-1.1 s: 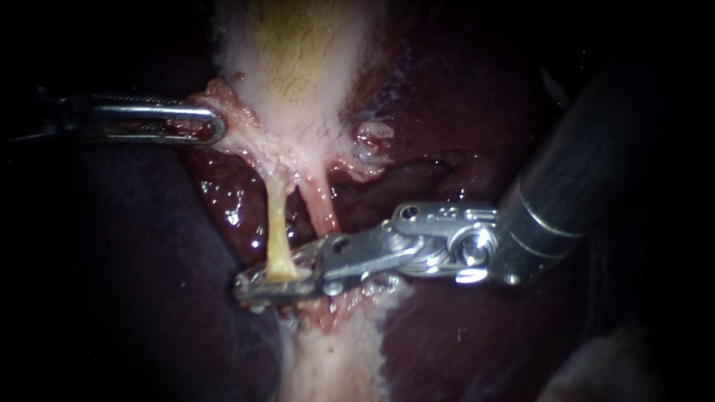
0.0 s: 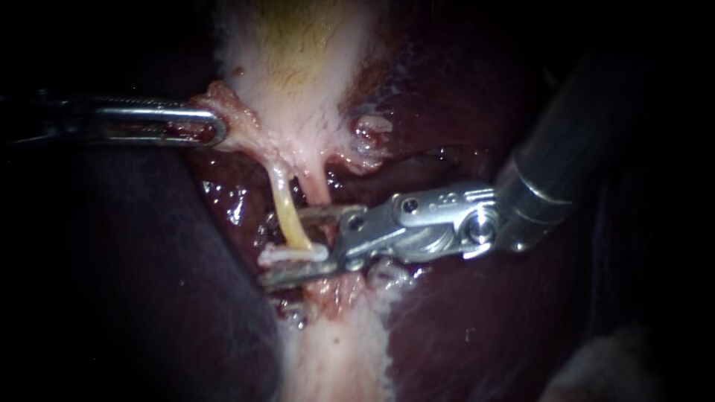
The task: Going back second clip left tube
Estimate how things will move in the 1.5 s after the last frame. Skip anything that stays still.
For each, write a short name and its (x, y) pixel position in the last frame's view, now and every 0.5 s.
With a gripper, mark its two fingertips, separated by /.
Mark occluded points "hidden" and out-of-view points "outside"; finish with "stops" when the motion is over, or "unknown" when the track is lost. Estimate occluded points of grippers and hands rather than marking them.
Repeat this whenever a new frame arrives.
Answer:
left gripper: (226, 131)/(221, 123) (226, 133)/(221, 125) (230, 136)/(225, 128) (245, 147)/(239, 138)
right gripper: (270, 219)/(264, 284) (335, 210)/(337, 279) (408, 207)/(414, 280) (422, 201)/(429, 276)

